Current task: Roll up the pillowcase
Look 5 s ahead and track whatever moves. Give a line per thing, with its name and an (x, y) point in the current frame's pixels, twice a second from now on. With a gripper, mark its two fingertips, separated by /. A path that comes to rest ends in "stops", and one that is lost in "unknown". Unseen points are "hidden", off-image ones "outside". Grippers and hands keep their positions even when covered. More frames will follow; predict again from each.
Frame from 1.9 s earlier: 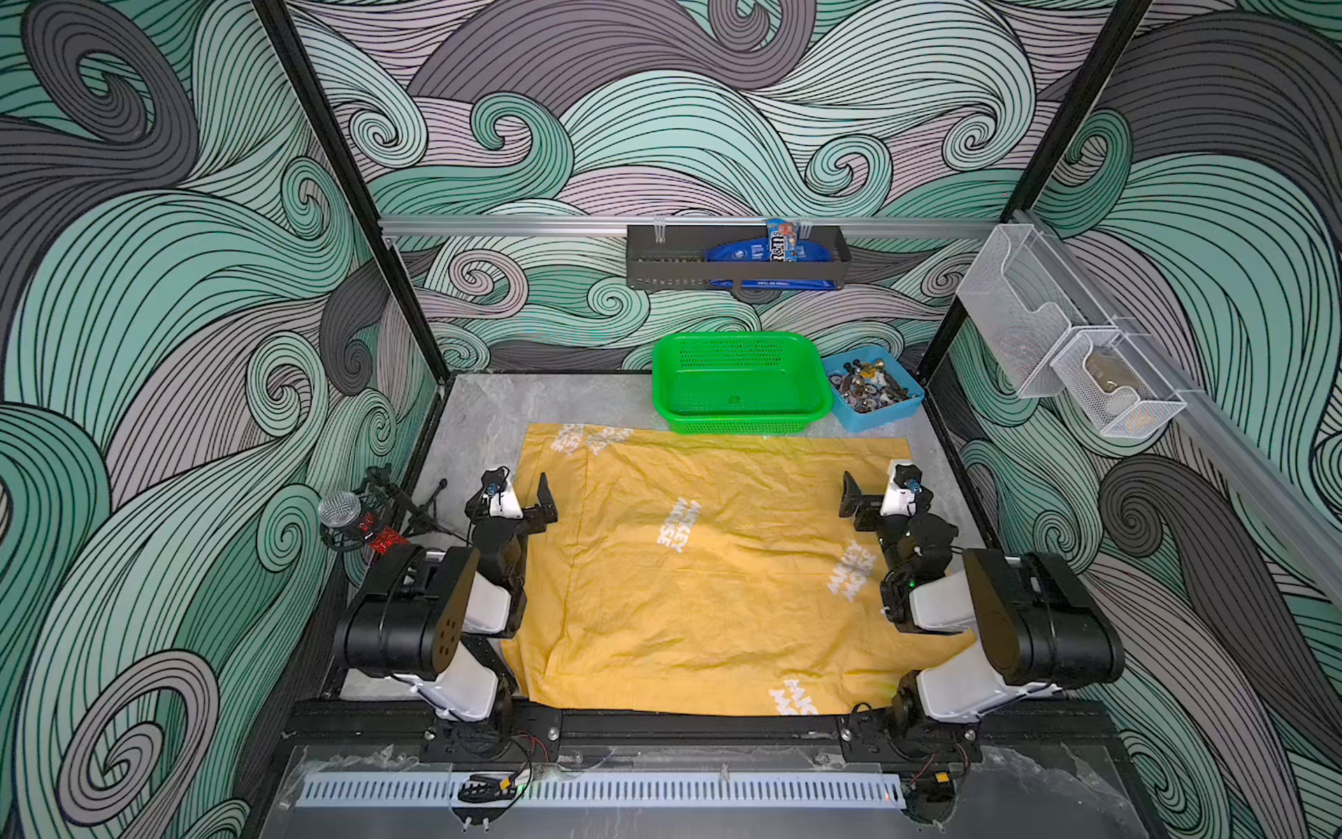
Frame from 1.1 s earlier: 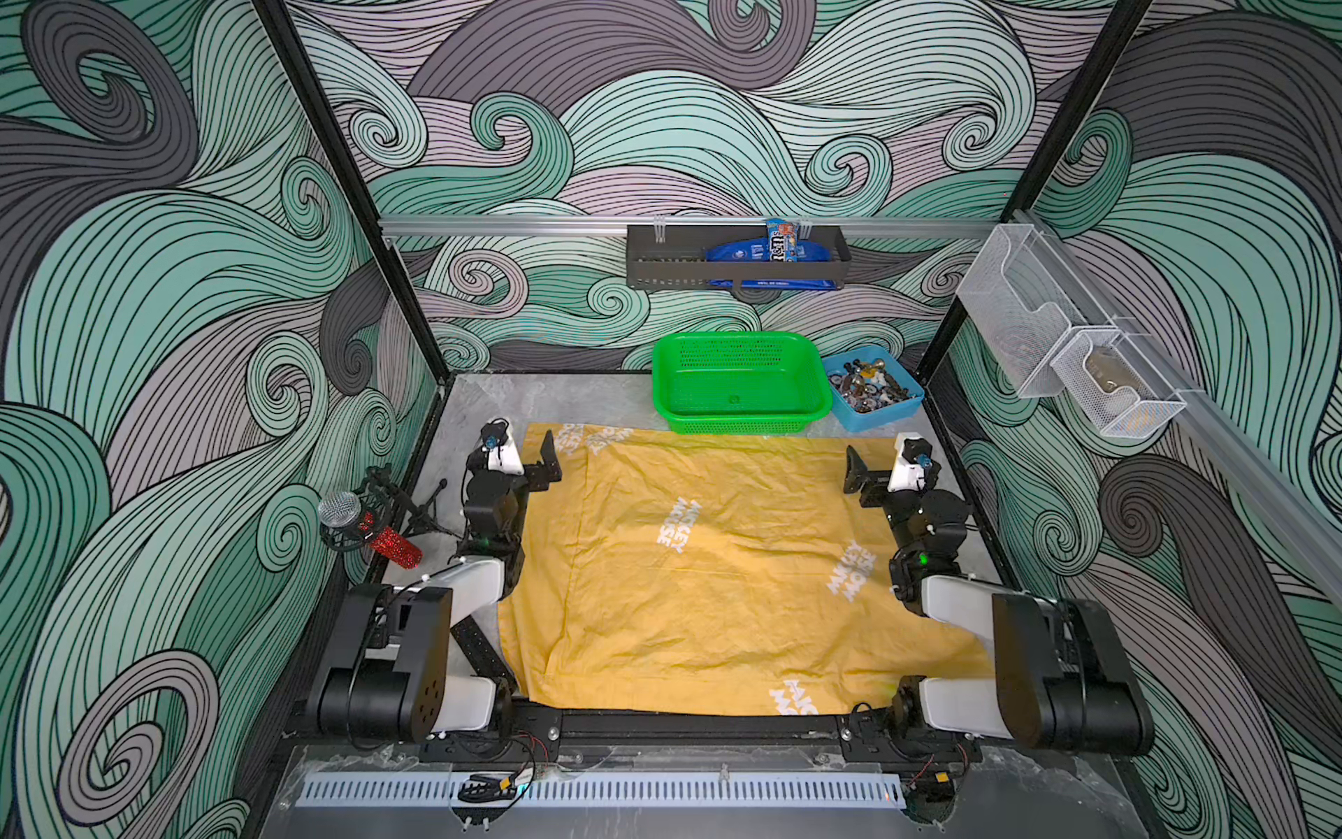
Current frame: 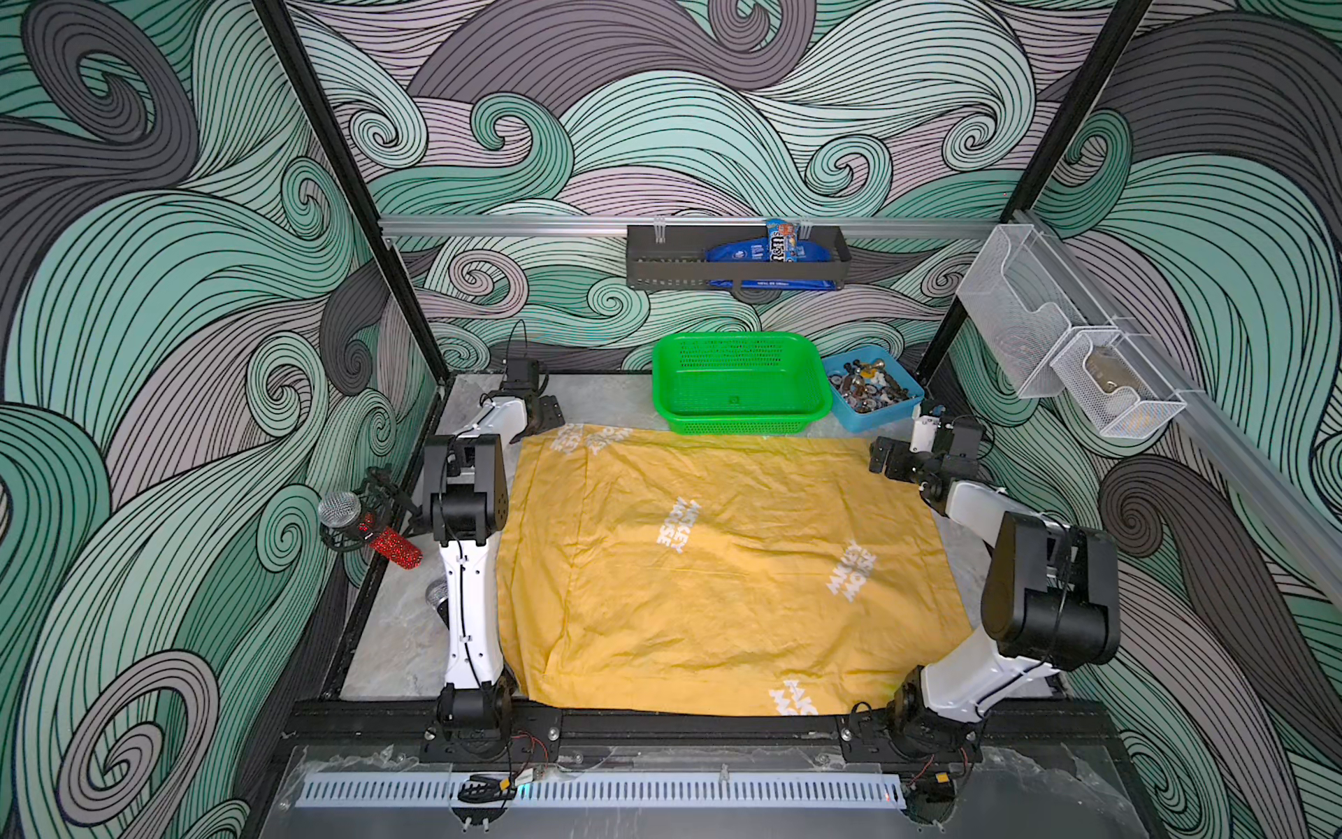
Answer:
yellow-orange printed pillowcase: (728, 571) (728, 571) (725, 572) (723, 573) (723, 573) (723, 573) (723, 573) (728, 562) (730, 512) (732, 461) (732, 486)
robot's left gripper: (520, 430)/(553, 417) (528, 427)/(551, 422) (541, 425)/(544, 424) (523, 441)/(525, 441) (525, 442)/(527, 442) (526, 444)/(529, 444) (525, 440)/(527, 440) (507, 448)/(509, 448) (492, 362)/(495, 361) (512, 327)/(515, 326) (510, 380)/(513, 380)
robot's right gripper: (873, 447)/(921, 456) (873, 446)/(922, 456) (878, 444)/(927, 454) (880, 426)/(921, 438) (864, 436)/(901, 442) (870, 434)/(886, 435) (881, 431)/(883, 431) (926, 425)/(929, 425) (944, 364)/(947, 364) (948, 341)/(951, 341) (952, 403)/(955, 403)

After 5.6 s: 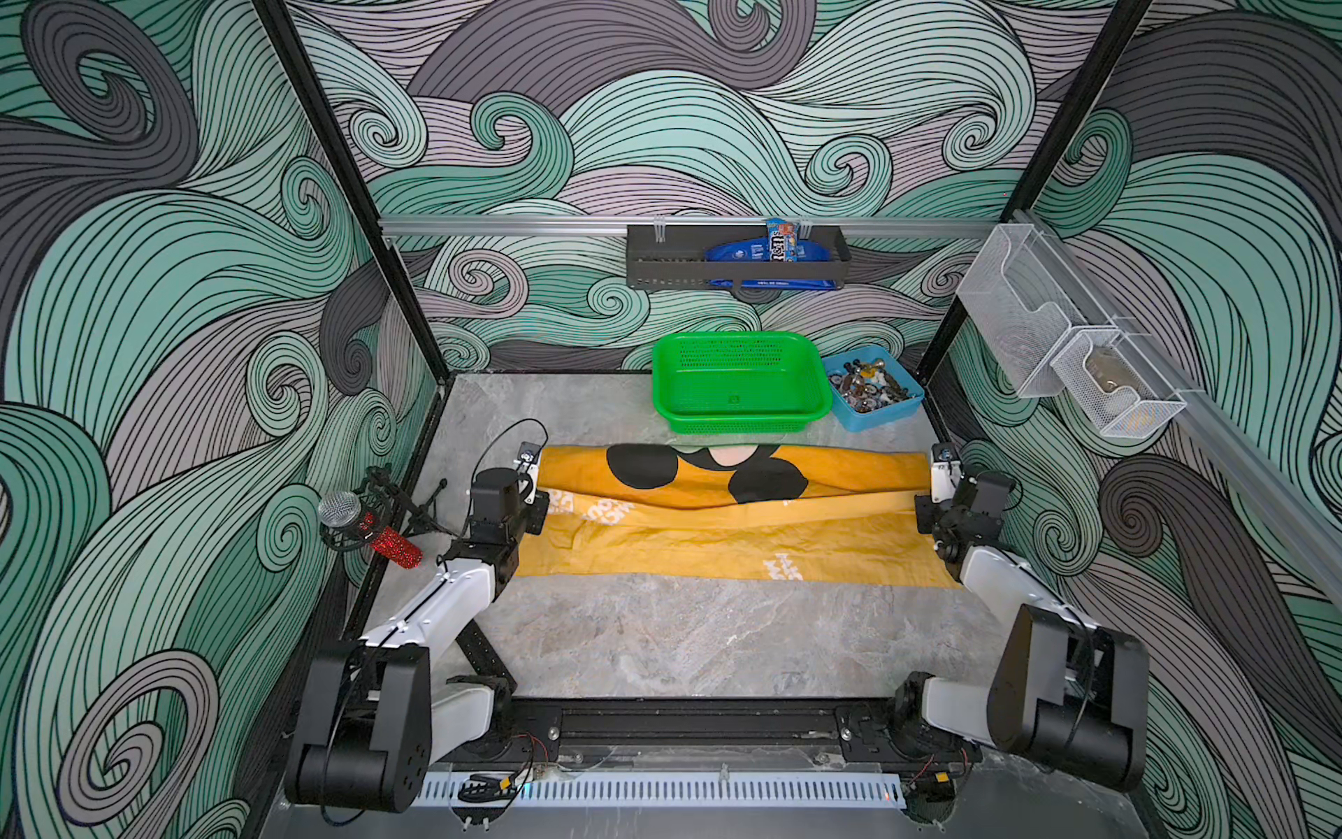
robot's left gripper: (525, 484)/(528, 485) (511, 495)/(514, 496) (514, 501)/(516, 502) (513, 507)/(516, 508) (503, 503)/(511, 505) (487, 496)/(516, 497) (542, 530)/(567, 518) (568, 552)/(593, 541) (565, 544)/(591, 534) stops
robot's right gripper: (939, 494)/(942, 494) (944, 497)/(947, 497) (946, 512)/(951, 511) (938, 536)/(958, 532) (925, 522)/(962, 509) (796, 541)/(819, 509) (733, 567)/(744, 536) (716, 565)/(722, 539) (718, 563)/(720, 552) stops

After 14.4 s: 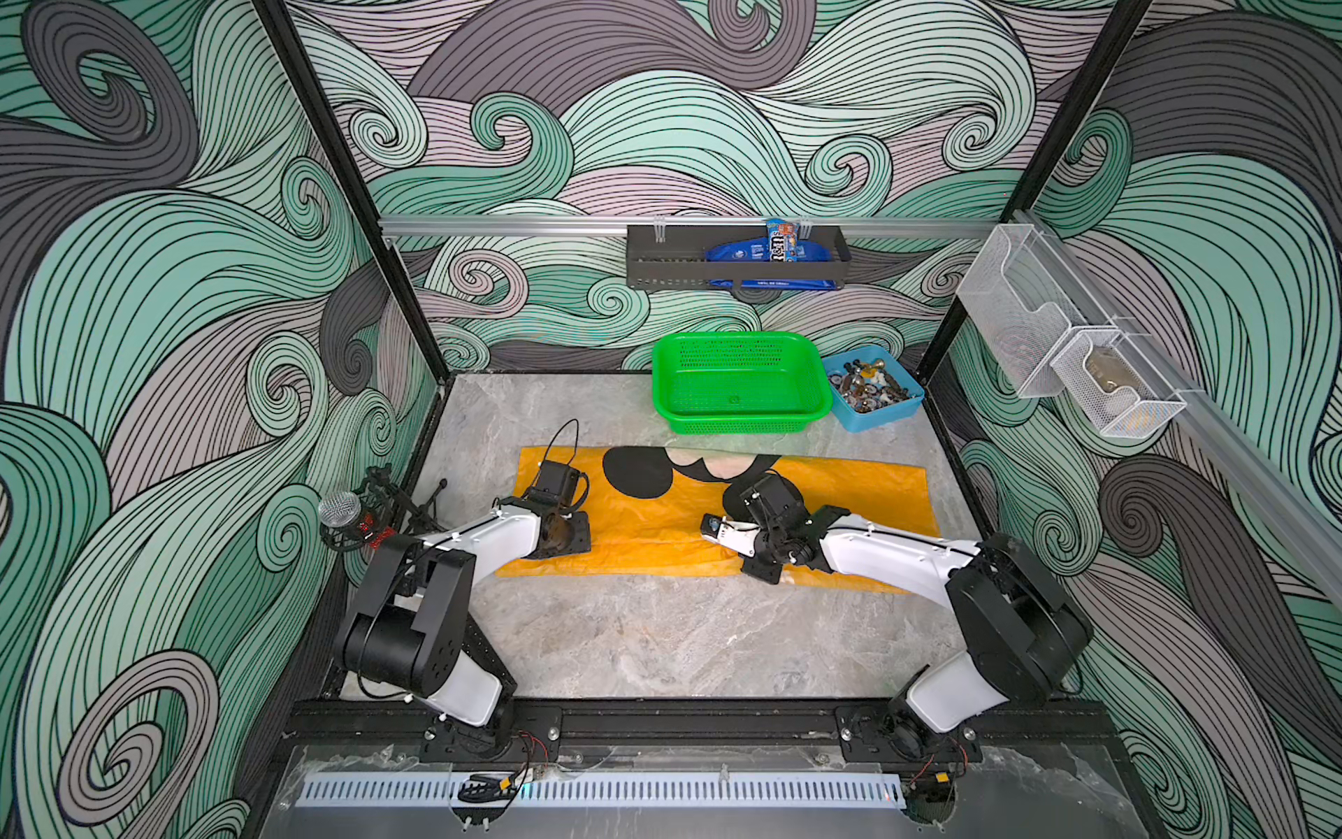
robot's right gripper: (741, 556)/(742, 553) (741, 562)/(743, 554) (738, 559)/(741, 548) (727, 572)/(731, 551) (717, 569)/(721, 548) (719, 558)/(719, 557) (718, 557)/(719, 556) (717, 575)/(718, 574) (714, 587)/(714, 585) (711, 583)/(712, 582) (714, 610)/(714, 609)

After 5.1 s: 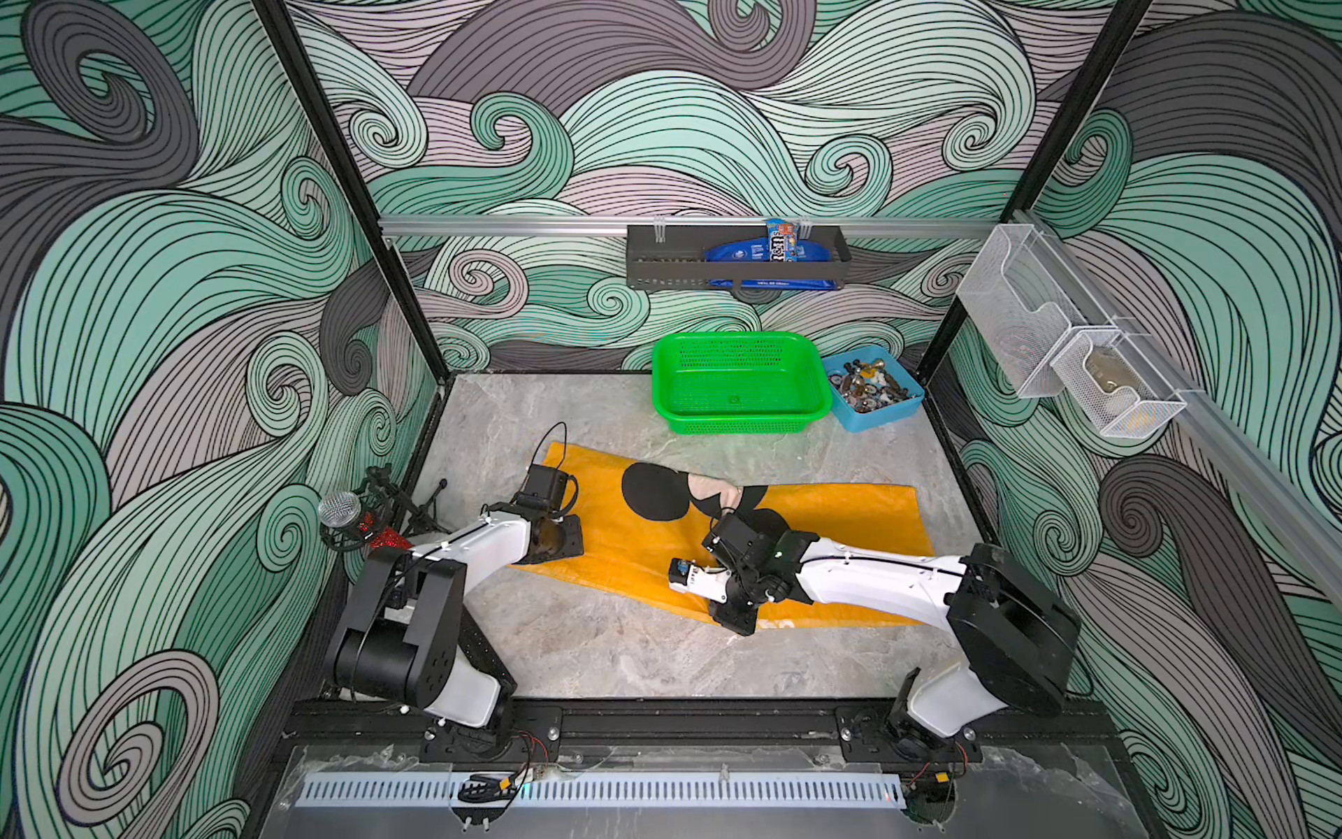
yellow-orange printed pillowcase: (728, 543) (725, 547) (723, 545) (711, 539) (696, 531) stops
robot's left gripper: (551, 549)/(578, 543) (539, 558)/(566, 550) (602, 537)/(627, 532) (585, 531)/(608, 523) (544, 527)/(571, 519) (652, 508)/(682, 512) (751, 539)/(781, 558) (765, 551)/(792, 571) (774, 543)/(805, 568) (771, 549)/(802, 573) (758, 535)/(790, 556)
robot's right gripper: (713, 615)/(713, 614) (714, 616)/(720, 594) (745, 579)/(756, 562) (732, 568)/(744, 550) (745, 518)/(773, 500) (863, 538)/(904, 556) (878, 538)/(917, 557) (890, 530)/(928, 548) (889, 526)/(911, 535) (889, 528)/(891, 528) (895, 520)/(897, 520)

